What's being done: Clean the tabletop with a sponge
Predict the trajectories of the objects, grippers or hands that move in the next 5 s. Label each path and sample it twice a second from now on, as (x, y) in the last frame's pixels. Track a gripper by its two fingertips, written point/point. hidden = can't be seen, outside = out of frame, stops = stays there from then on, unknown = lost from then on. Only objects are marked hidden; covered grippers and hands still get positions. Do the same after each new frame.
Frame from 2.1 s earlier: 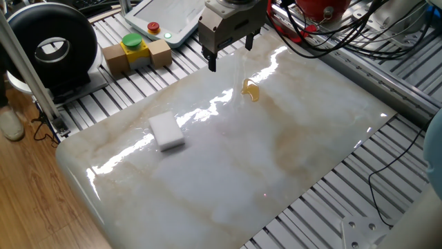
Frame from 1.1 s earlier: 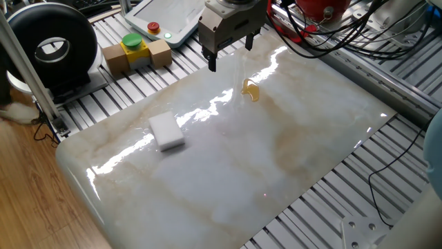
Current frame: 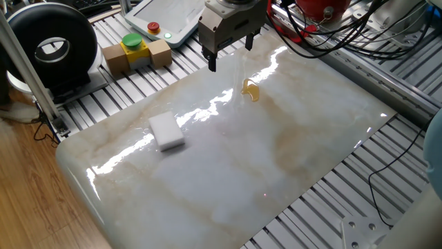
gripper: (213, 67)/(248, 47) (227, 56)/(229, 54) (219, 51)/(221, 50) (217, 50)/(219, 49) (217, 50)/(219, 49) (219, 51)/(221, 49) (222, 52)/(224, 51) (226, 56)/(228, 55) (228, 71)/(230, 70) (223, 82)/(225, 81) (219, 81)/(221, 80)

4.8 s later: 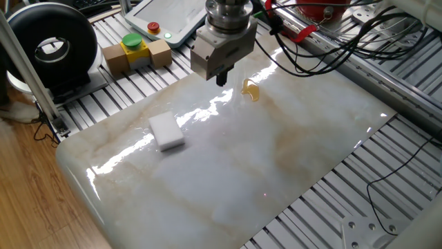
gripper: (220, 82)/(222, 81) (219, 79)/(221, 77) (224, 73)/(226, 71) (230, 72)/(232, 71) (219, 75)/(221, 74) (182, 94)/(184, 92) (152, 109)/(154, 108) (152, 113)/(154, 113) (160, 115)/(163, 114) (164, 110)/(167, 109) (162, 103)/(165, 102)

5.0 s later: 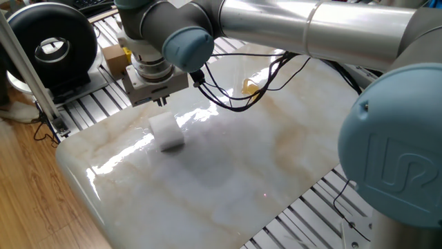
gripper: (162, 102)/(165, 102) (166, 105)/(168, 104) (166, 106)/(168, 105) (162, 110)/(165, 110) (152, 122)/(155, 121) (145, 134)/(148, 133) (149, 130)/(151, 129) (150, 131)/(153, 131) (141, 135)/(160, 129) (146, 128)/(169, 119) (145, 124)/(176, 113)

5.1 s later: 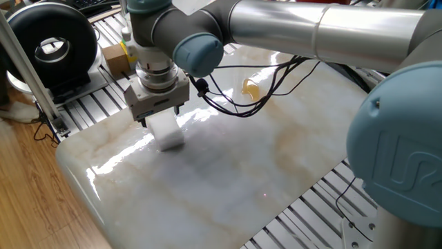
gripper: (146, 124)/(177, 112) (148, 125)/(179, 114) (150, 128)/(180, 116) (156, 130)/(179, 121) (157, 133)/(180, 124) (154, 136)/(183, 122) (155, 137)/(184, 123) (160, 135)/(182, 125) (156, 136)/(181, 124) (147, 134)/(176, 121) (147, 132)/(176, 120)

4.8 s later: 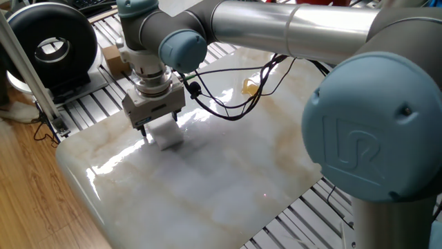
white sponge: (164, 131) (164, 131) (164, 131) (163, 131) (162, 131) (161, 131) (161, 132) (152, 133) (142, 135) stops
gripper: (146, 133)/(175, 120) (152, 131)/(175, 122) (152, 132)/(175, 123) (159, 129)/(167, 126) (159, 128)/(166, 126) (159, 127)/(161, 127) (158, 127)/(161, 126) (152, 126)/(154, 125) (135, 131)/(137, 130) stops

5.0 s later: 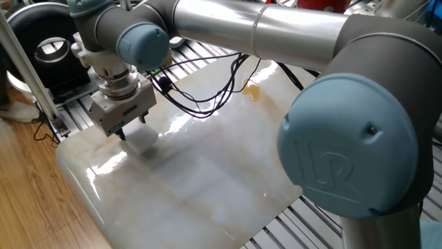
white sponge: (139, 136) (134, 142) (133, 142) (136, 138) (150, 124) (170, 109) (187, 107) (180, 108) (169, 112) (166, 113) (169, 110)
gripper: (134, 131)/(136, 130) (125, 138)/(127, 136) (121, 141)/(123, 139) (125, 136)/(127, 134) (139, 121)/(141, 119) (167, 102)/(169, 101) (188, 100)/(190, 99) (169, 103)/(172, 102) (161, 108)/(163, 106) (157, 109)/(159, 108) (162, 106)/(163, 104)

